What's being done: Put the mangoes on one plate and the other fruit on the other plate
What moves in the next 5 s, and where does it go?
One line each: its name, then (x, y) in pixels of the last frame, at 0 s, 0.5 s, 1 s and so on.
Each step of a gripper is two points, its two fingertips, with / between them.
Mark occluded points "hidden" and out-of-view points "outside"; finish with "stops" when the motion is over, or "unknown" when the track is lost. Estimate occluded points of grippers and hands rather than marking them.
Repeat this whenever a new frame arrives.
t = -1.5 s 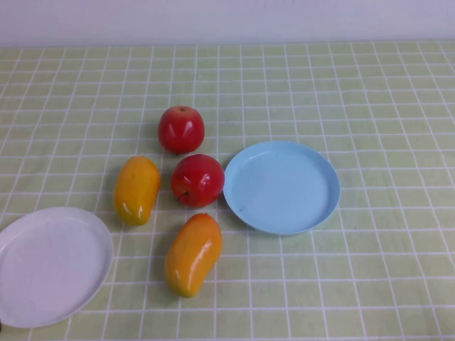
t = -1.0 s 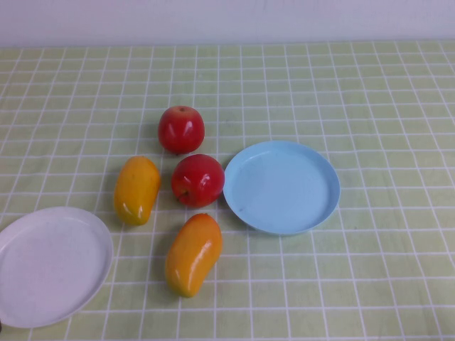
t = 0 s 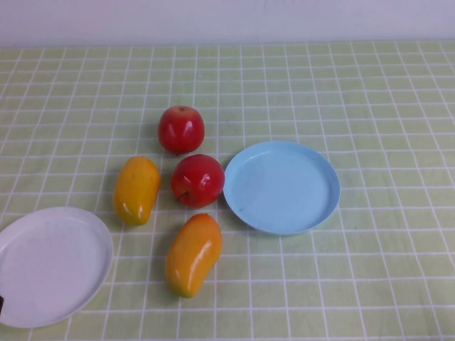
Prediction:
large red apple: (198, 180) (198, 180) (198, 180) (198, 180) (198, 180) (198, 180) (196, 180) (187, 177) (184, 178) (105, 216) (26, 254)
robot's left gripper: outside outside outside (109, 180)/(109, 180) (178, 161)/(178, 161) (174, 147)/(210, 167) (185, 147)/(220, 166) (180, 154)/(214, 174) (178, 158)/(209, 175) (132, 88)/(171, 111) (3, 221)/(52, 237)

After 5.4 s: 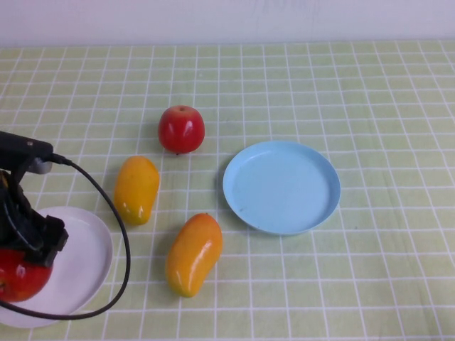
large red apple: (20, 270) (23, 288) (42, 288) (47, 287) (39, 291) (48, 287) stops
small red apple: (181, 129) (181, 129) (181, 129) (181, 129) (181, 129) (181, 128) (180, 128) (141, 125) (73, 161) (18, 238) (29, 236)
robot's left gripper: outside/(42, 258) outside/(43, 265) (43, 156)/(94, 163) (151, 97)/(190, 109) (166, 100)/(202, 113) (166, 112)/(200, 126) (169, 112)/(198, 124) (146, 70)/(181, 84) (44, 143)/(87, 162) outside/(31, 225) (4, 198)/(48, 214)

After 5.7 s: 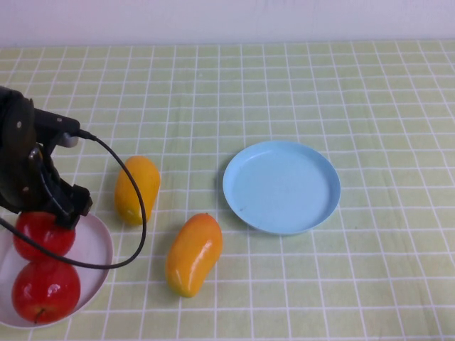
robot's left gripper: (22, 208)/(70, 223) outside outside outside outside outside outside stops

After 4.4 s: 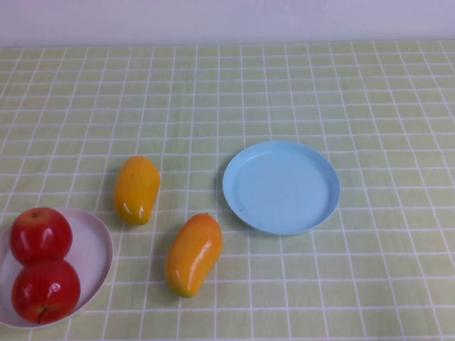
orange mango: (193, 254) (193, 254) (193, 254) (193, 254) (193, 254) (219, 233) (251, 206) (282, 180) (271, 186) stops
robot's right gripper: outside outside (381, 241)/(381, 241) (202, 240)/(220, 235) (161, 243)/(213, 242) (170, 253)/(220, 250) (185, 248)/(227, 241) (257, 177)/(295, 171) (248, 184)/(291, 174) (165, 157)/(212, 148) (113, 182)/(159, 176)

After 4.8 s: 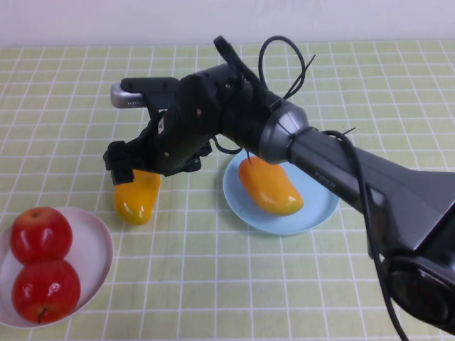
orange mango: (269, 186) (265, 189) (260, 191) (259, 192) (261, 191) (258, 192) (252, 194) stops
yellow mango: (136, 190) (141, 189) (151, 182) (206, 141) (280, 136) (307, 166) (299, 186) (300, 191) stops
robot's right gripper: (115, 177)/(162, 170) (115, 189)/(158, 182) (124, 195)/(159, 186) (183, 135)/(220, 120) (266, 146)/(303, 133) (286, 181)/(322, 168) (283, 172)/(327, 155) (396, 174)/(398, 173) outside outside outside

